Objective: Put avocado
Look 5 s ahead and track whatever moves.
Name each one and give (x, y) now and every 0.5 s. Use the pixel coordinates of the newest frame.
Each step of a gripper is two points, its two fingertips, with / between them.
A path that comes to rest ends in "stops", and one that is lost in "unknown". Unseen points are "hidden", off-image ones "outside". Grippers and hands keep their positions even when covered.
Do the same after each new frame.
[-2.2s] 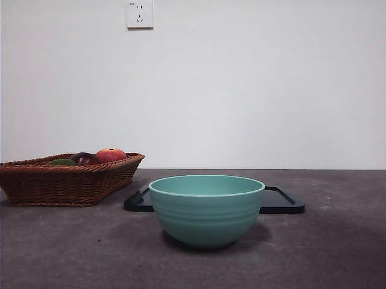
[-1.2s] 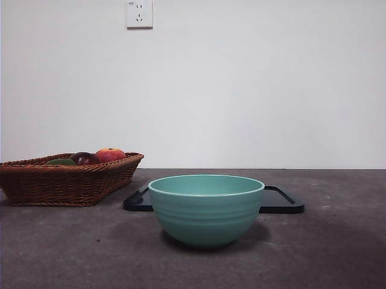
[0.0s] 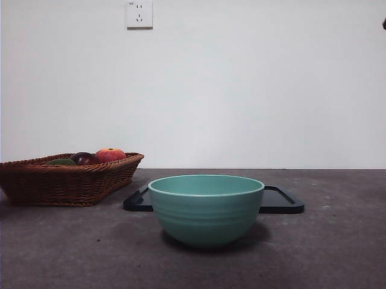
green avocado: (61, 173) (61, 173) (61, 173) (61, 173) (61, 173) (61, 173) (61, 173) (59, 173) (57, 159) (84, 96) (158, 73)
left gripper: outside outside outside outside outside (13, 60)/(65, 23) (26, 110)/(77, 86) (43, 175)/(88, 170) (44, 170)/(76, 169) (78, 115)/(111, 108) (157, 98)/(192, 89)

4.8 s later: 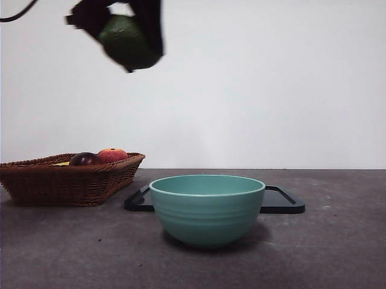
green avocado: (129, 42) (207, 127) (205, 191) (212, 207) (214, 207) (214, 207) (214, 207) (214, 207) (215, 205) (215, 192) (209, 167)
teal bowl: (206, 210) (206, 210) (206, 210) (206, 210) (206, 210) (206, 210) (206, 210) (206, 210) (208, 209) (210, 195) (207, 170)
left gripper: (130, 72)/(162, 55) (201, 145)/(242, 148) (196, 207)/(235, 211) (191, 202)/(239, 205) (187, 123)/(242, 113) (142, 28)/(184, 0) outside outside outside outside outside
right gripper: outside outside outside outside outside outside (345, 72)/(365, 111) (243, 138)/(299, 165) (226, 184)/(264, 194) (245, 185)/(250, 184) (235, 149)/(247, 149)

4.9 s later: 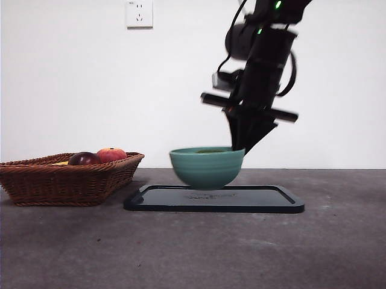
green avocado: (210, 165) (208, 173) (206, 178) stops
teal bowl: (207, 167) (206, 175) (206, 180) stops
right gripper: (236, 157)/(241, 157) (231, 131)/(262, 131) (254, 82)/(306, 82) (332, 10)/(385, 11) outside outside outside outside outside outside outside

